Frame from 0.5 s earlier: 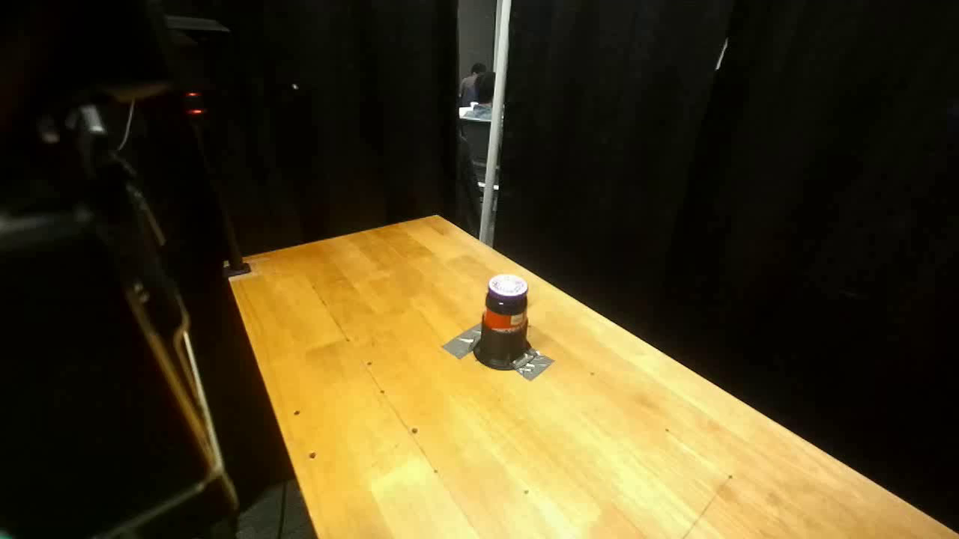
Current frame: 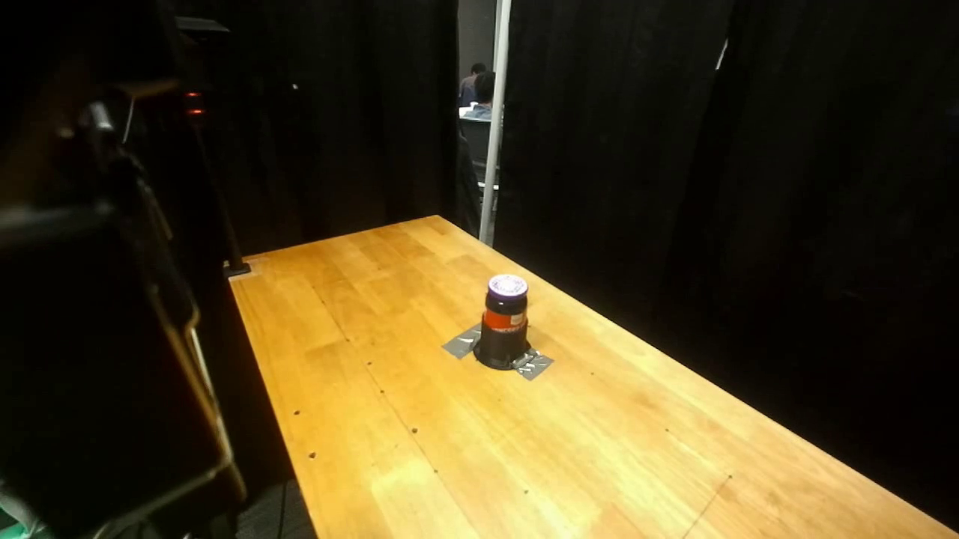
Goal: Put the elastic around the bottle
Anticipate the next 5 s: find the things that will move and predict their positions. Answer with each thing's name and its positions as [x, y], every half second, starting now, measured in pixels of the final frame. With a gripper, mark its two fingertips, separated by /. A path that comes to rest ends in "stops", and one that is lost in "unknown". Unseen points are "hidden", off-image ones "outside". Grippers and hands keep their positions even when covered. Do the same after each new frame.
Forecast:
thin elastic band: [138, 454] [288, 368] [439, 281] [509, 254] [527, 265] [519, 274] [515, 289] [507, 298] [495, 312] stops
gripper: [207, 519]/[173, 363] [417, 334]/[348, 282] [505, 277]/[445, 247] [550, 295]/[499, 269] [554, 294]/[511, 267] [537, 299]/[499, 272] [532, 313]/[495, 288] [531, 322]/[488, 304] [522, 332]/[475, 319] [518, 347]/[479, 339] [528, 327]/[517, 325]

